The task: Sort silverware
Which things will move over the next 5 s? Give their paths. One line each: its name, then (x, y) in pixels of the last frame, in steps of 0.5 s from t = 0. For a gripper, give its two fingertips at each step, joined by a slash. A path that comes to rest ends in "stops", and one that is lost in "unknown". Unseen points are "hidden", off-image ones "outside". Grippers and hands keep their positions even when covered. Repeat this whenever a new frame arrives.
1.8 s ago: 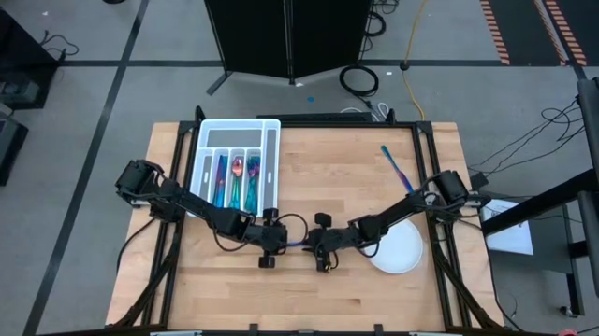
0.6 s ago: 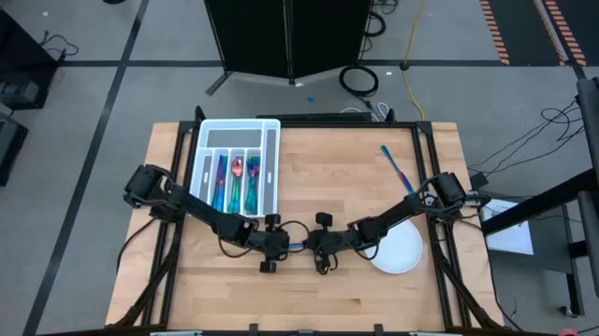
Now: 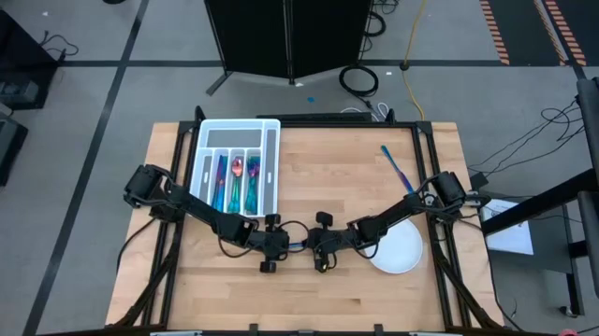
robot's left gripper: (288, 241)/(287, 252) (288, 241)/(288, 246) (288, 241)/(288, 244) (288, 241)/(288, 243) (288, 241)/(288, 244) (288, 241)/(288, 244) (291, 245)/(289, 256) (292, 253)/(289, 263) (290, 258)/(287, 267) (289, 261)/(287, 265) (289, 263)/(289, 263)
robot's right gripper: (304, 244)/(304, 242) (304, 244)/(304, 242) (302, 246)/(303, 244) (302, 248)/(302, 243) (309, 242)/(310, 237) (311, 241)/(311, 241) (306, 247)/(306, 247) (298, 253)/(298, 253) (299, 248)/(299, 248) stops

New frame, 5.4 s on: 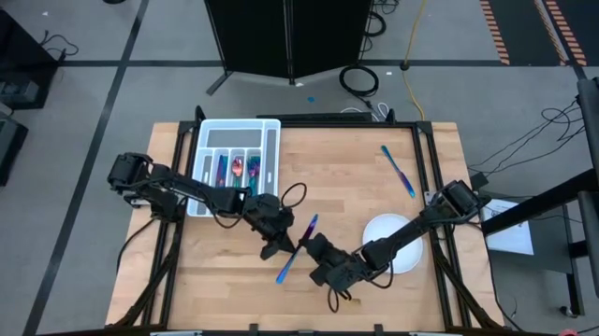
iridescent table knife: (298, 248) (302, 246) (301, 244) (303, 237) (305, 230) (301, 217) (272, 185) (234, 170) (225, 176) (219, 182) (219, 183)
robot's left gripper: (296, 248)/(296, 250) (295, 244)/(294, 249) (298, 256)/(296, 261) (299, 256)/(298, 260) (300, 254)/(300, 255) (305, 228)/(305, 228) (272, 196)/(273, 197) (230, 184)/(231, 184) (219, 192)/(220, 192) stops
robot's right gripper: (299, 242)/(299, 242) (306, 239)/(306, 239) (305, 236)/(305, 236) (305, 235)/(305, 235) (305, 235)/(304, 235) (311, 230)/(309, 228) (313, 222)/(312, 219) (319, 215)/(318, 210) (322, 209)/(322, 203) stops

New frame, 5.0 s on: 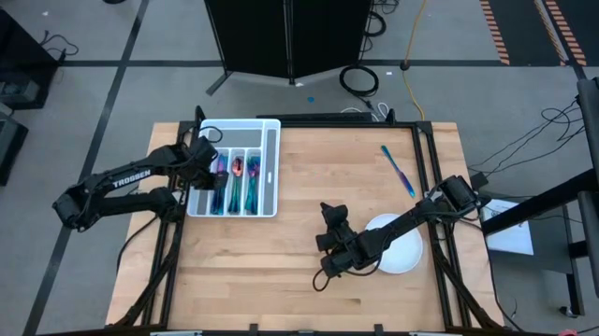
iridescent table knife: (398, 171) (398, 171) (398, 171) (398, 171) (398, 171) (398, 171) (398, 171) (397, 172) (391, 170) (384, 167) (383, 168)
robot's left gripper: (216, 189)/(217, 189) (224, 178)/(226, 178) (256, 180)/(256, 182) (263, 204)/(263, 207) (259, 206)/(258, 209) stops
robot's right gripper: (322, 209)/(322, 203) (320, 209)/(321, 201) (346, 178)/(349, 168) (379, 160)/(388, 153) (386, 158)/(394, 153) (389, 165)/(394, 162) (387, 160)/(391, 158) (386, 160)/(390, 158) (364, 165)/(368, 164) (341, 173)/(345, 171) (351, 167)/(354, 166)

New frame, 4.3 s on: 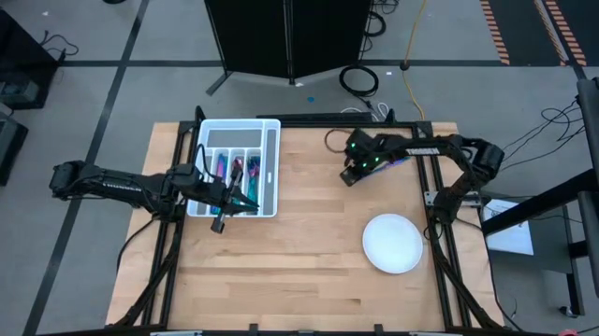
iridescent table knife: (384, 167) (383, 168) (383, 168) (383, 168) (381, 168) (355, 191) (329, 215) (315, 229) (309, 236) stops
robot's left gripper: (259, 206)/(258, 209) (259, 206)/(258, 209) (259, 206)/(258, 209) (259, 207)/(258, 209) (259, 207)/(258, 210) (259, 207)/(258, 210) (259, 206)/(258, 209) (259, 207)/(258, 210) (264, 232)/(263, 234) (284, 247)/(284, 249) (286, 250)/(286, 254)
robot's right gripper: (348, 176)/(351, 174) (350, 167)/(353, 166) (376, 168)/(380, 168) (386, 161)/(388, 161) (389, 166)/(389, 166) (367, 181)/(367, 181) (341, 204)/(341, 204) (308, 229)/(308, 229) (336, 211)/(336, 211) (330, 214)/(330, 214) (329, 212)/(329, 212)

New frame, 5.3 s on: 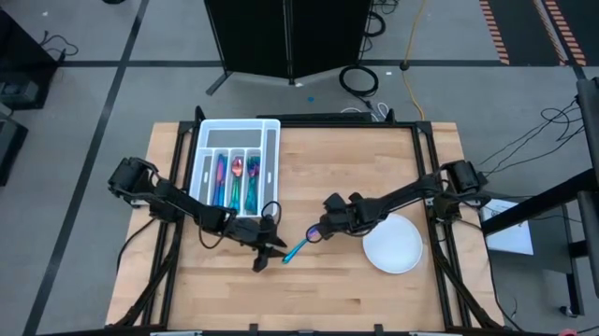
robot's left gripper: (288, 248)/(287, 256) (291, 248)/(291, 258) (299, 248)/(301, 258) (294, 244)/(297, 253) (288, 241)/(290, 250) (287, 241)/(289, 246) (288, 242)/(288, 245) (288, 241)/(289, 244) (289, 241)/(290, 245) (290, 241)/(291, 244) (296, 247)/(296, 251)
robot's right gripper: (331, 215)/(331, 215) (333, 217)/(333, 217) (333, 218)/(333, 218) (332, 218)/(332, 218) (332, 219)/(332, 219) (332, 219)/(332, 219) (331, 219)/(331, 219) (328, 219)/(328, 219) (322, 223)/(322, 223) (311, 238)/(311, 238) (309, 240)/(309, 240)

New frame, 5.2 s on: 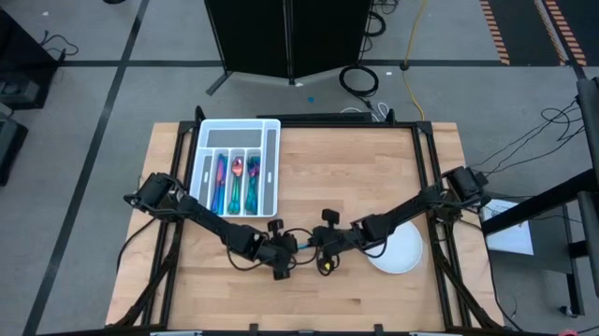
robot's right gripper: (308, 243)/(308, 242) (302, 255)/(302, 246) (302, 253)/(301, 243) (302, 249)/(302, 241) (303, 245)/(303, 245) (302, 246)/(302, 245) (301, 247)/(301, 246) (315, 246)/(315, 246) (324, 250)/(324, 250) (344, 243)/(344, 243) (345, 241)/(345, 241)

